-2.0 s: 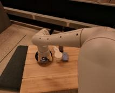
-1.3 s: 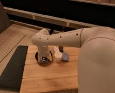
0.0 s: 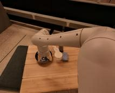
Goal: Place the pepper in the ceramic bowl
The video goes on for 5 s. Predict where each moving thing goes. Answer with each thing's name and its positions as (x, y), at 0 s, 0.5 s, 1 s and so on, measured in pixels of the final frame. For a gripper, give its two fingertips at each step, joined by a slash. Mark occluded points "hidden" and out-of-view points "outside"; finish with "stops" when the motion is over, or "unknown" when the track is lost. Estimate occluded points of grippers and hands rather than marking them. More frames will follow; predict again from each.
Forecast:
robot's right gripper: (40, 61)/(51, 60) (38, 51)/(49, 47) (37, 46)/(48, 41) (39, 40)/(50, 36) (43, 40)/(52, 38) (43, 41)/(52, 39) (43, 42)/(51, 40) (44, 43)/(51, 40) (43, 42)/(50, 39) (42, 44)/(49, 41) (41, 44)/(48, 41)

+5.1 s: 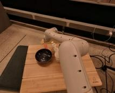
robot's right gripper: (41, 44)/(48, 41) (41, 46)/(48, 43) (41, 48)/(47, 46) (44, 45)/(45, 45) (44, 43)/(45, 43) (43, 45)/(46, 44) (40, 47)/(48, 44) (40, 47)/(48, 43) (41, 47)/(49, 43) (42, 48)/(50, 44) (42, 50)/(50, 46)

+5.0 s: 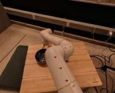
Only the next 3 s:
small red pepper: (48, 46) (47, 46) (46, 46) (44, 44) (42, 44) (42, 50) (45, 55)
robot's right gripper: (42, 50)/(50, 46) (44, 48)/(47, 46) (45, 47)/(45, 47) (42, 42)/(42, 42) (38, 43)/(38, 42) (40, 50)/(41, 50) (41, 55)/(43, 54)

